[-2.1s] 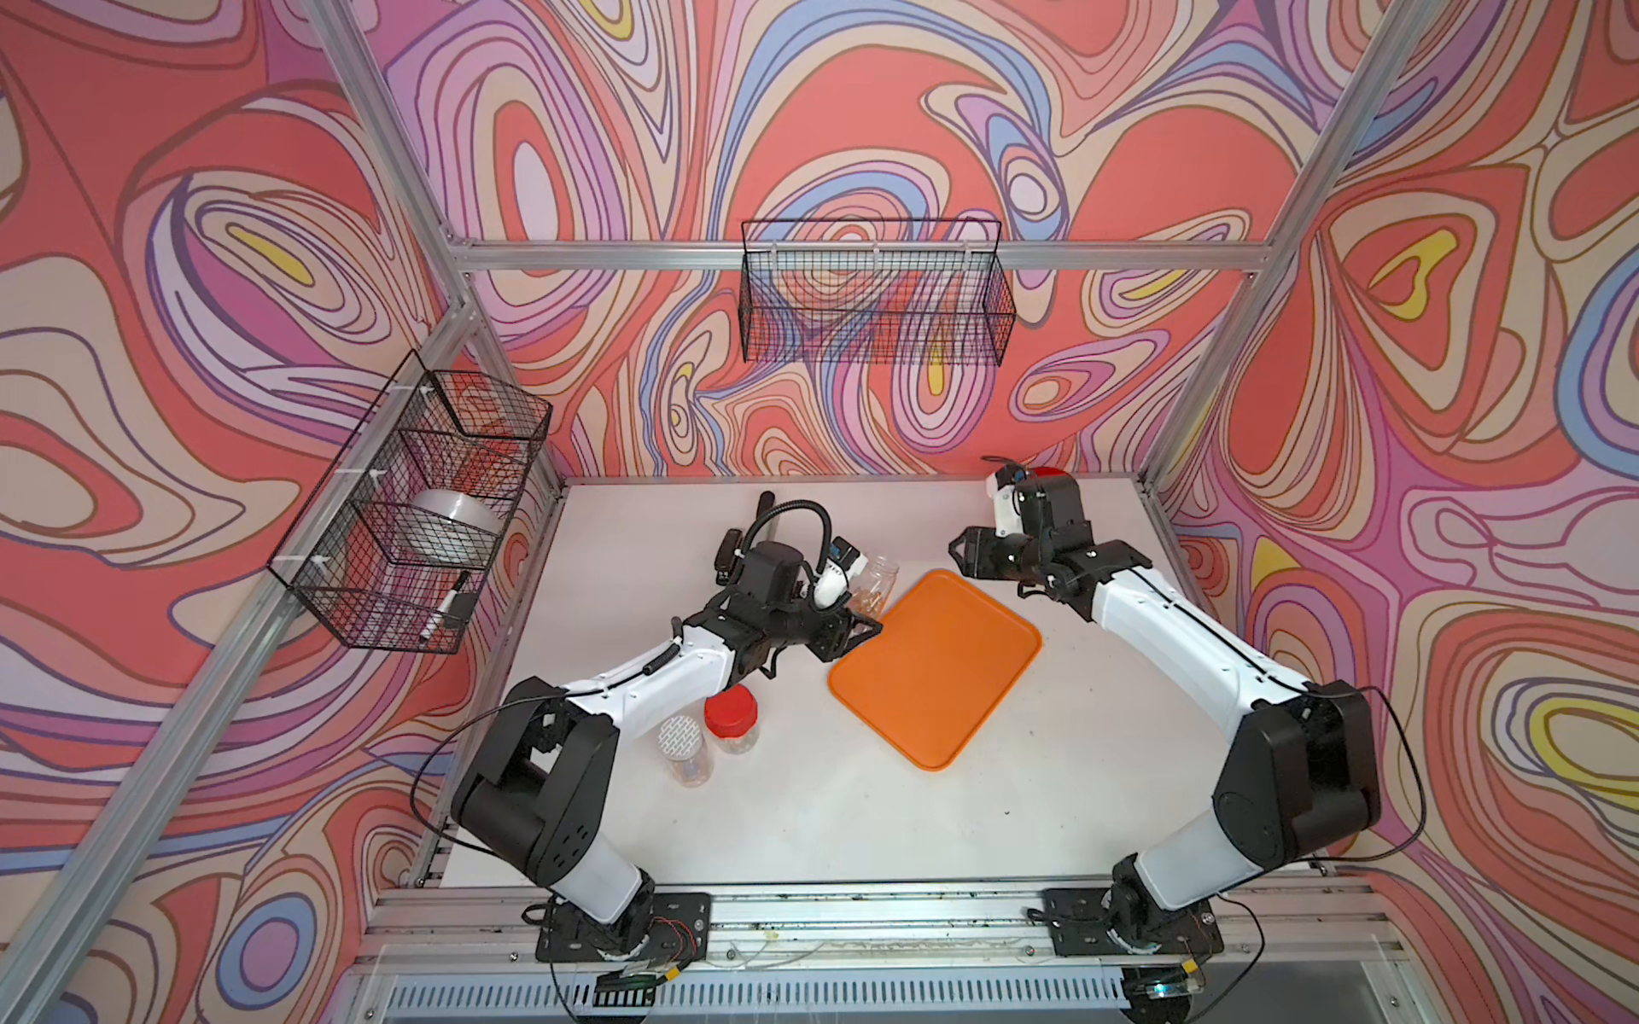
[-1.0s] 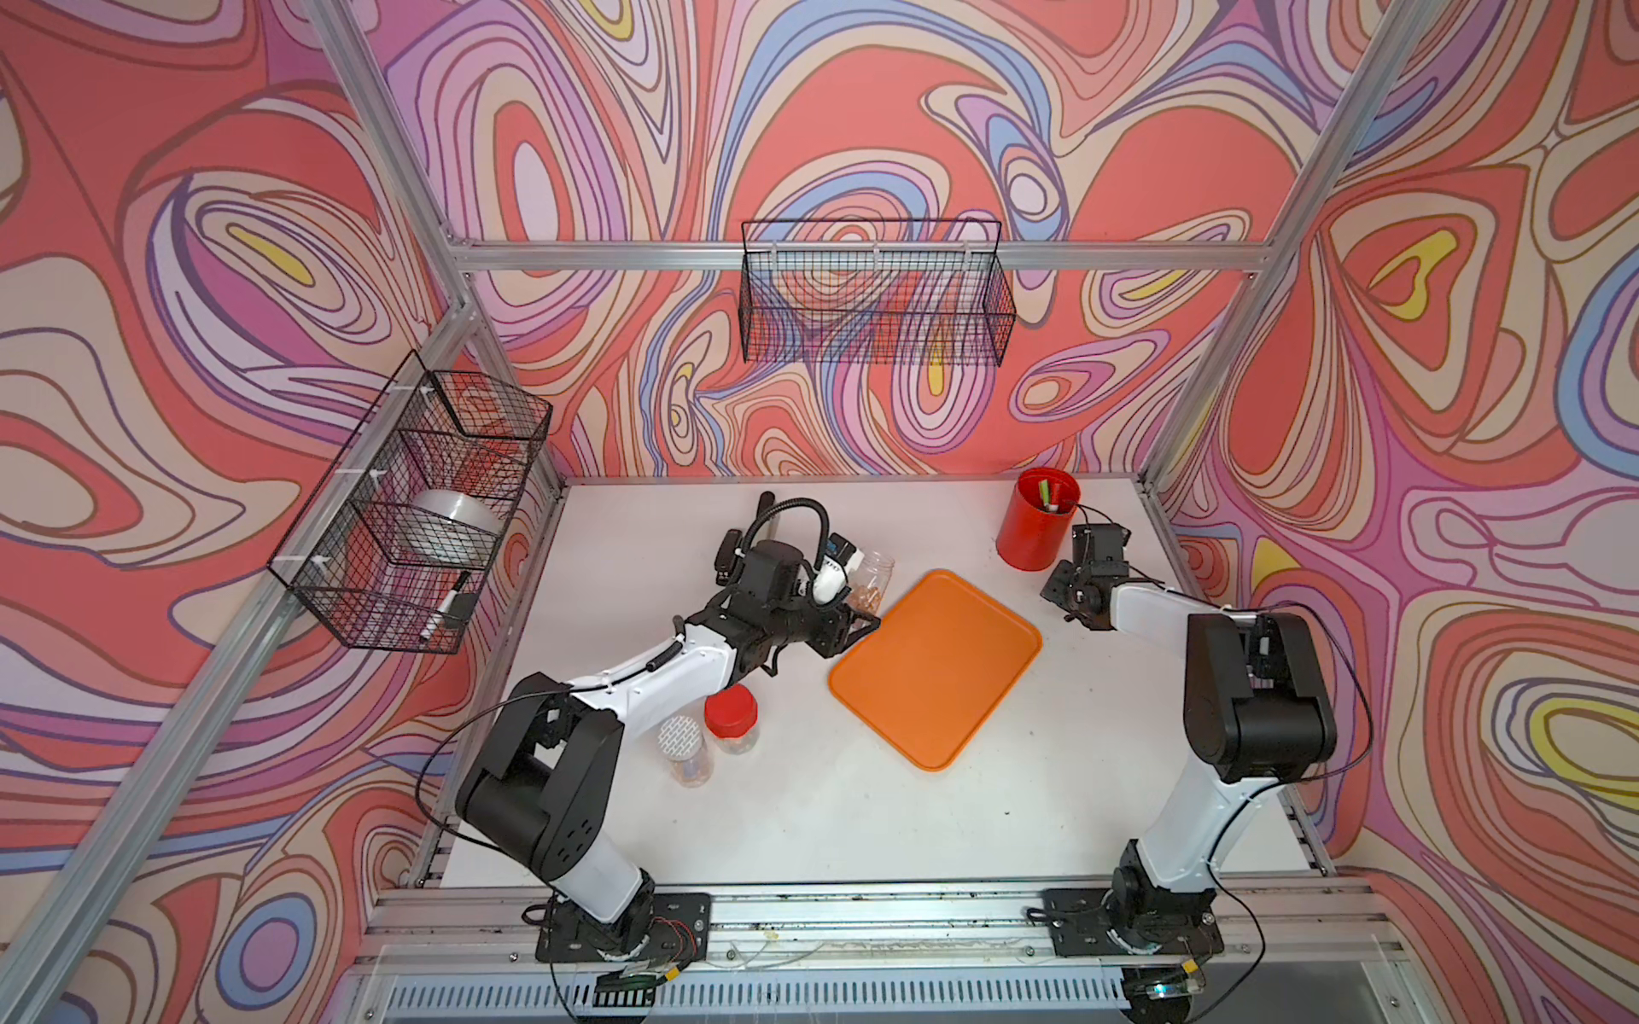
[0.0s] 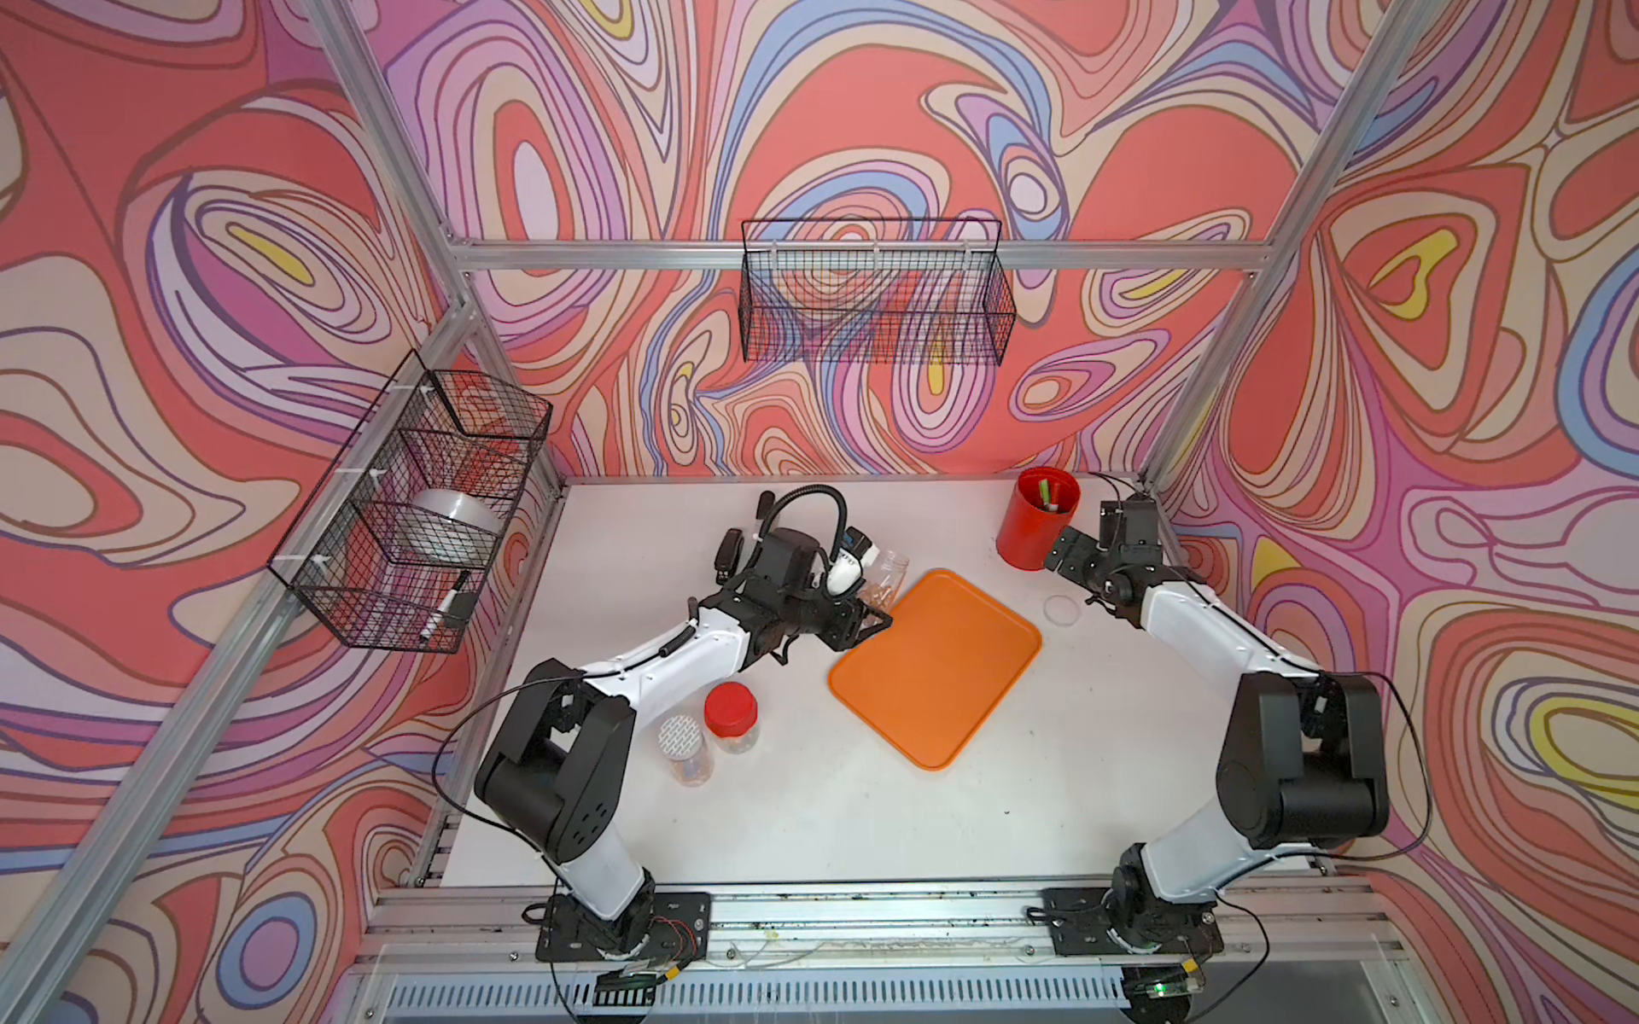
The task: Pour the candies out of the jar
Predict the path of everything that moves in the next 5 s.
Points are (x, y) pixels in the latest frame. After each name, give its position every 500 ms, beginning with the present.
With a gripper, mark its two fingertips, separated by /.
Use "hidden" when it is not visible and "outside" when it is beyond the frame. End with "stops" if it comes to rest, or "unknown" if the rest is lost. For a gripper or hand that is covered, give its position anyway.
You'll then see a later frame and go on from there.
clear plastic jar: (881, 581) (910, 580) (938, 597) (952, 611) (951, 620) (947, 631) (929, 644) (913, 655) (907, 660) (908, 657) (912, 644)
small colorful lollipop candies: (876, 591) (902, 588) (932, 597) (951, 611) (955, 622) (957, 632) (951, 639) (946, 642) stops
robot's left gripper: (864, 604)/(884, 619) (890, 600)/(907, 619) (908, 605)/(918, 630) (913, 600)/(912, 628) (907, 576)/(897, 601) (907, 568)/(893, 590) (902, 572)/(885, 591) (889, 582)/(869, 599) (895, 578)/(874, 592) stops

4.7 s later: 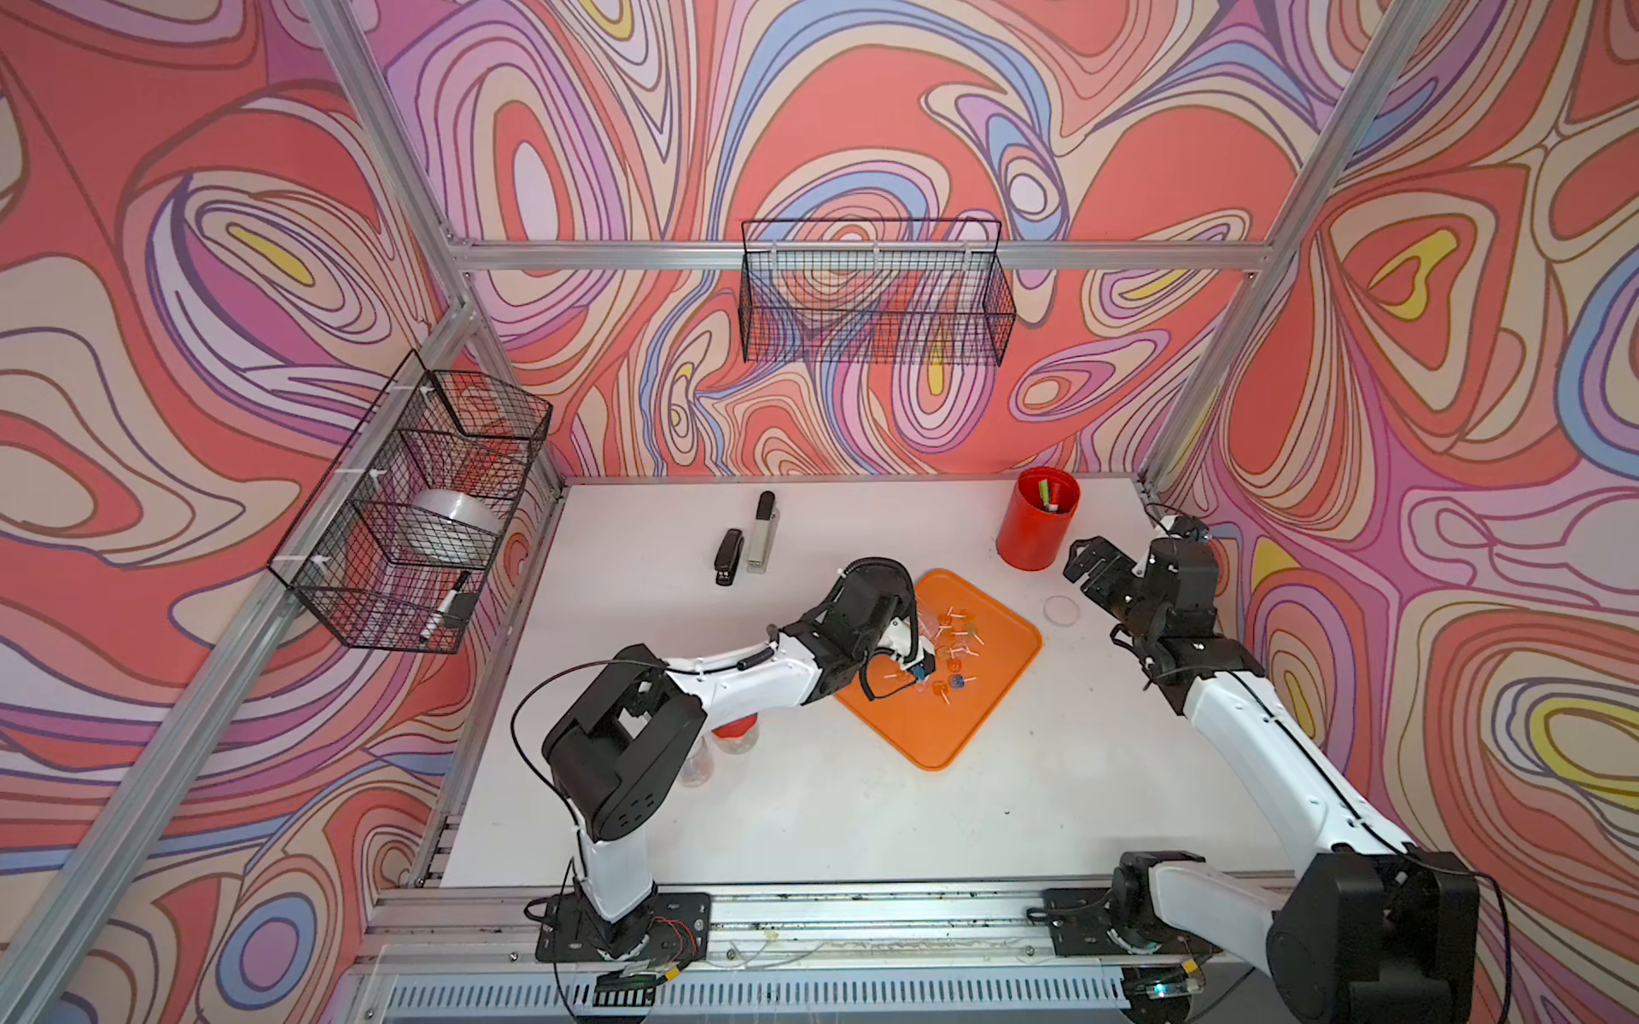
clear plastic jar: (909, 655) (913, 636) (912, 632) (901, 651) (895, 659) (900, 646) (909, 621) (878, 568) (891, 576) stops
robot's left gripper: (904, 574)/(883, 588) (892, 564)/(876, 586) (884, 577)/(880, 605) (862, 601)/(853, 627) (868, 593)/(848, 611) (876, 579)/(854, 595) (870, 543)/(862, 569) (849, 552)/(865, 577) (867, 575)/(887, 596) (868, 583)/(887, 603) (856, 572)/(896, 610)
robot's right gripper: (1076, 545)/(1124, 581) (1064, 543)/(1112, 577) (1045, 538)/(1090, 568) (1044, 538)/(1089, 568) (1042, 542)/(1087, 571) (1041, 543)/(1086, 572) (1026, 538)/(1068, 562) (998, 527)/(1019, 539) (906, 537)/(924, 539) (883, 547)/(899, 547) (883, 546)/(897, 546)

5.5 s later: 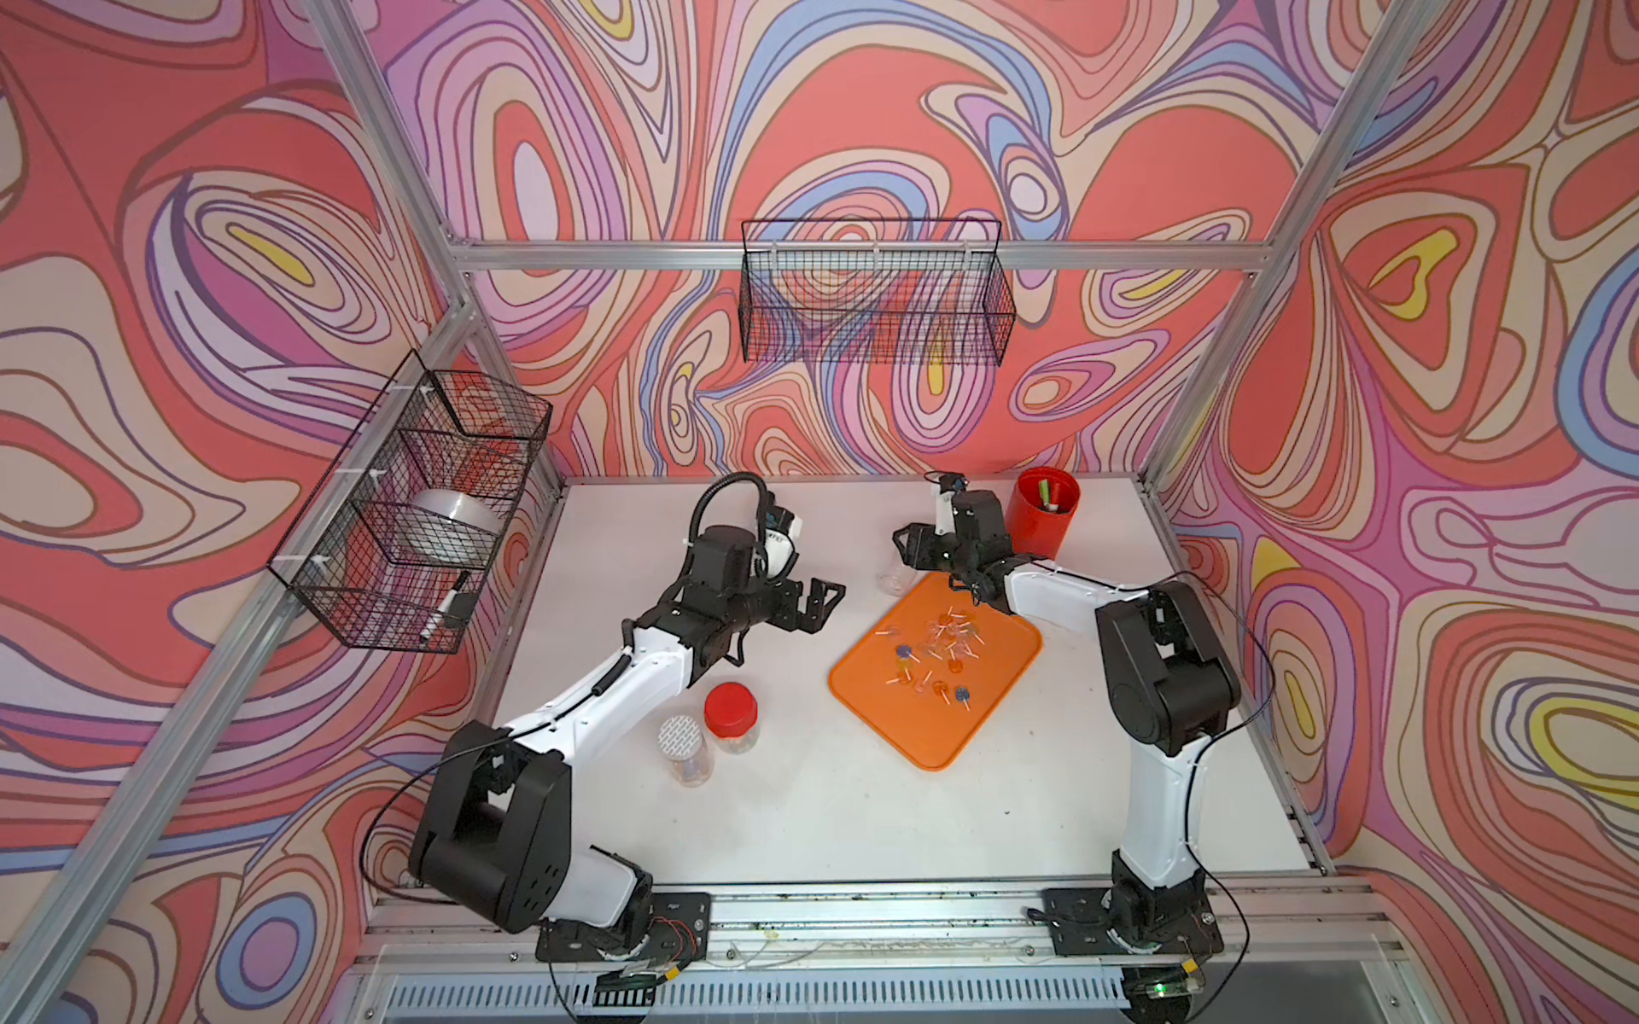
clear plastic jar: (896, 571) (909, 543) stops
candy jar with red lid: (732, 717) (732, 717) (732, 717) (732, 717) (732, 717) (732, 717) (727, 717) (732, 712) (782, 654) (853, 569) (881, 511)
robot's left gripper: (786, 572)/(839, 590) (771, 557)/(824, 568) (766, 558)/(820, 564) (725, 564)/(778, 557) (658, 565)/(708, 542) (653, 565)/(702, 541) (655, 566)/(702, 541) (662, 569)/(708, 544) (685, 563)/(728, 545) (748, 559)/(789, 556) (808, 541)/(846, 565)
robot's right gripper: (896, 536)/(921, 538) (903, 518)/(930, 519) (887, 523)/(936, 522) (884, 513)/(935, 510) (766, 669)/(809, 642) (713, 718)/(749, 682) (703, 728)/(736, 688) (708, 721)/(740, 685) (753, 671)/(787, 645) (844, 556)/(878, 548) (878, 478)/(905, 476)

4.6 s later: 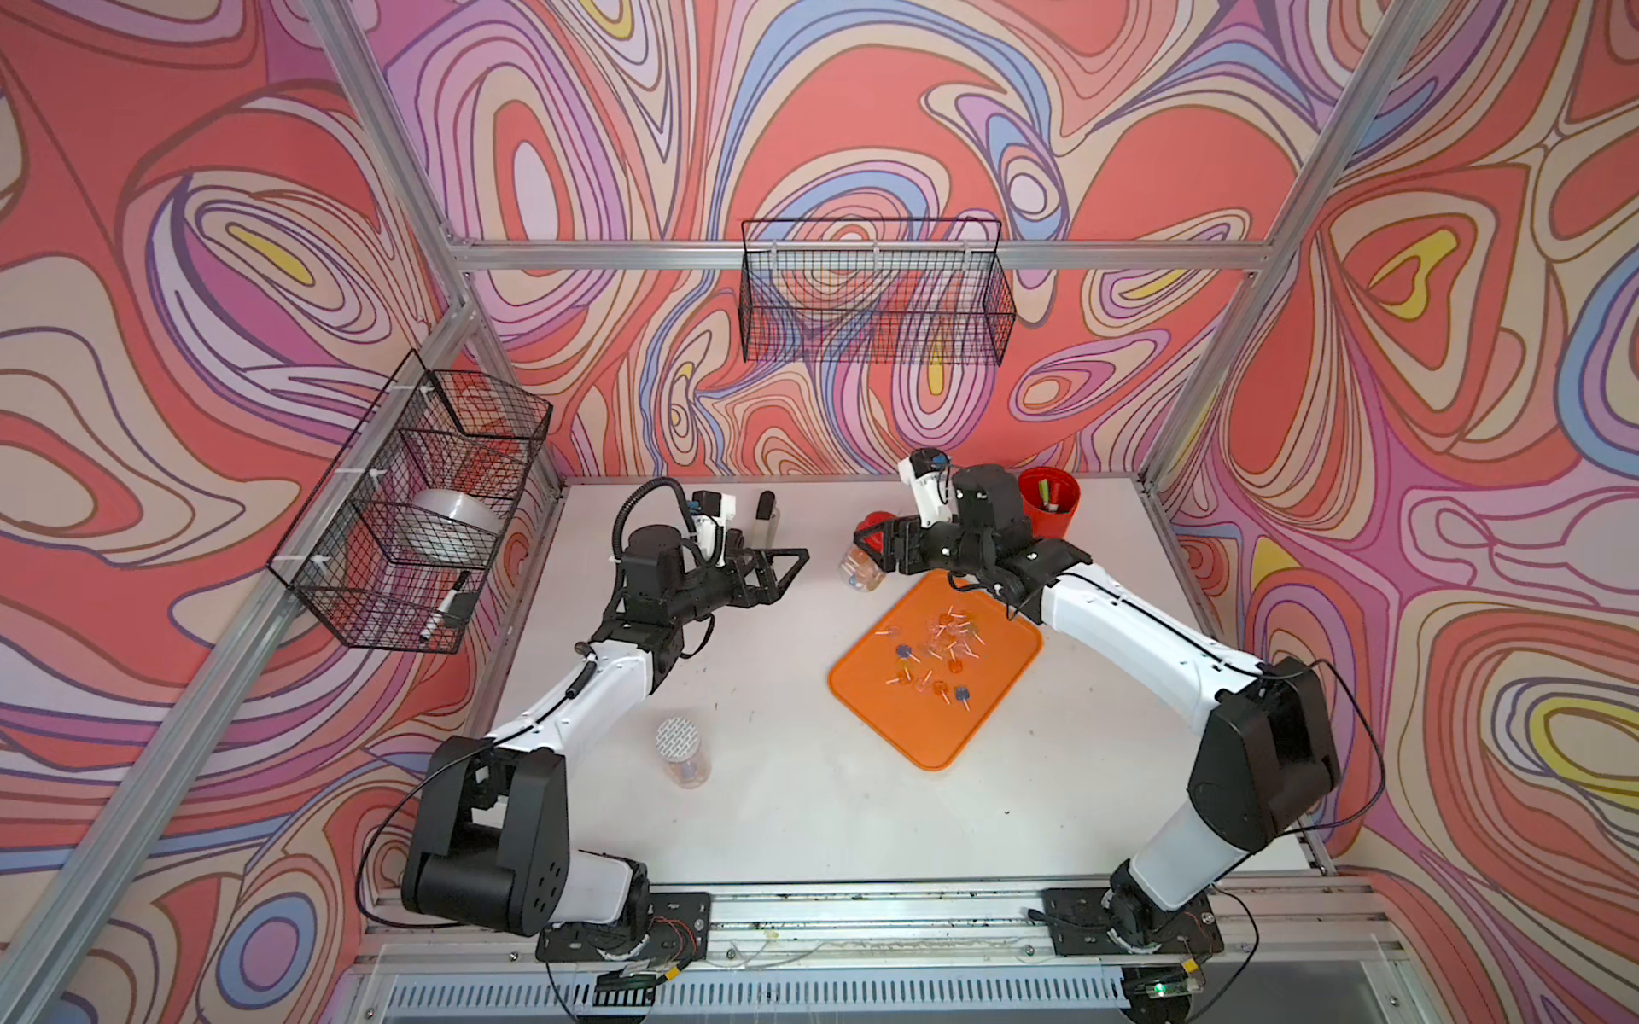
candy jar with red lid: (868, 550) (884, 502) (875, 524) stops
robot's left gripper: (763, 555)/(802, 556) (820, 534)/(857, 564) (844, 526)/(878, 566) (854, 532)/(883, 569) (862, 542)/(878, 562) (864, 543)/(876, 559) (863, 529)/(887, 558) stops
robot's right gripper: (856, 537)/(889, 531) (875, 481)/(901, 480) (866, 505)/(886, 508) stops

